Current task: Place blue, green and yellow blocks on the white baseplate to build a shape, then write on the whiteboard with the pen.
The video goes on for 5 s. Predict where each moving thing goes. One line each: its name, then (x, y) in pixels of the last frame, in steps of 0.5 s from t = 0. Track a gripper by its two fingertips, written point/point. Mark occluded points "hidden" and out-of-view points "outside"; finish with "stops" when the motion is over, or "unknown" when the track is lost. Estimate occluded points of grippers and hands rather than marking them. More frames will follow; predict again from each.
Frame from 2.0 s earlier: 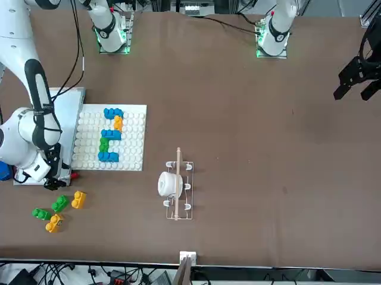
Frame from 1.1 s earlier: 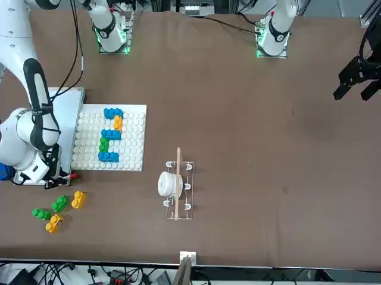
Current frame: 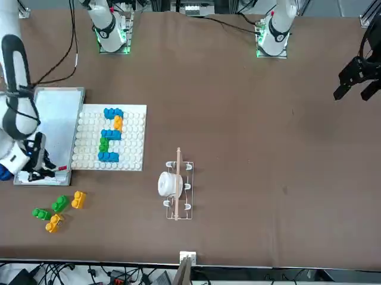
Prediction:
white marker pen with red cap: (52, 171) (47, 143) (48, 128) (47, 121) (48, 120) (48, 119) (49, 118) (52, 120) (57, 126) (61, 137) (56, 146)
left gripper: (54, 175)/(55, 167) (51, 146)/(52, 138) (52, 133)/(51, 125) (50, 126)/(49, 118) (50, 124)/(48, 116) (50, 122)/(49, 114) (51, 122)/(50, 114) (54, 123)/(53, 116) (59, 129)/(58, 122) (64, 141)/(64, 134) (59, 149)/(59, 142)

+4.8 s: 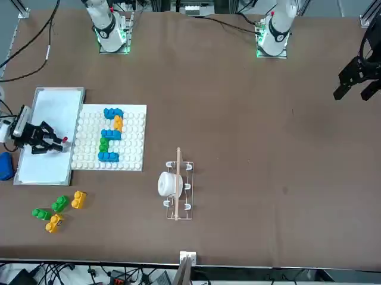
white marker pen with red cap: (60, 144) (52, 147) (52, 147) (58, 153) (63, 159) (64, 162) (47, 159) (45, 158) (53, 168) (59, 173) (60, 174)
left gripper: (63, 148)/(62, 141) (55, 150)/(55, 143) (54, 150)/(55, 143) (60, 156)/(61, 149) (66, 162)/(67, 154) (67, 165)/(68, 158) (49, 163)/(50, 156) (46, 162)/(48, 155) (55, 172)/(56, 165) (62, 178)/(62, 170) (62, 178)/(63, 170)

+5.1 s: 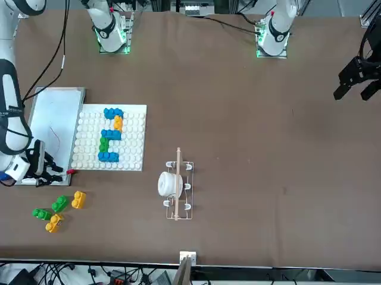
left gripper: (62, 179)/(63, 170) (61, 182)/(62, 166) (55, 182)/(57, 162) (43, 175)/(47, 153) (33, 164)/(43, 141) (32, 151)/(49, 134) (36, 140)/(56, 130) (29, 126)/(50, 123) (29, 107)/(52, 107) (26, 106)/(50, 106) (22, 102)/(47, 101)

